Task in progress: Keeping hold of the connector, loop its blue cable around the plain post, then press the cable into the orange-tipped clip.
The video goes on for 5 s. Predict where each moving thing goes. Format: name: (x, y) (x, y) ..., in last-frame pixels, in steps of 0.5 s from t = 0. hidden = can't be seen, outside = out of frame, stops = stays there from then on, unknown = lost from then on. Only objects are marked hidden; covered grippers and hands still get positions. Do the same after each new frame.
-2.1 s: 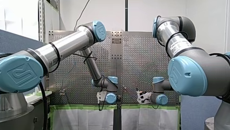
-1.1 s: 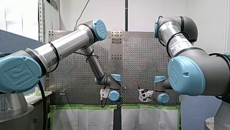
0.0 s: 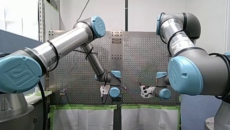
robot's right gripper: (145, 89) (146, 88) (146, 88) (145, 87) (146, 86) (147, 84) (146, 83) (147, 85) stops

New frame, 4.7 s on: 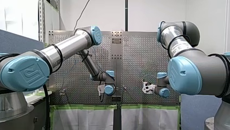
robot's left gripper: (113, 87) (113, 88) (117, 90) (118, 89) (118, 91) (120, 88) (121, 90) (122, 91) stops

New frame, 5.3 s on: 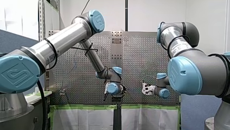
blue cable with connector: (101, 68) (101, 67) (102, 67) (102, 66) (102, 66) (103, 66) (103, 66) (103, 67) (104, 67) (106, 68) (108, 70)
robot's left gripper: (124, 90) (123, 84) (120, 77) (118, 71) (114, 69) (110, 67) (106, 64) (105, 58) stops
robot's right gripper: (146, 87) (146, 87) (146, 87) (146, 87) (146, 87) (146, 87) (148, 86) (148, 84) (151, 75) (155, 67) (156, 57)

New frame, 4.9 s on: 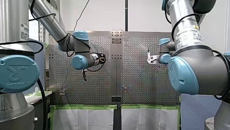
blue cable with connector: (107, 69) (109, 70) (109, 71) (110, 71) (110, 71) (111, 72) (111, 72) stops
robot's right gripper: (156, 59) (157, 55) (162, 57) (164, 55) (168, 55) (169, 55) (170, 56) (171, 55) (172, 55) (174, 54) (173, 54)

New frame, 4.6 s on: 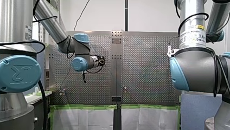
blue cable with connector: (113, 73) (113, 73) (113, 73) (113, 73) (113, 74) (112, 74) (111, 75) (110, 76) stops
robot's right gripper: (173, 54) (174, 54) (173, 54) (173, 54) (172, 56) (170, 55) (169, 56) (161, 59) stops

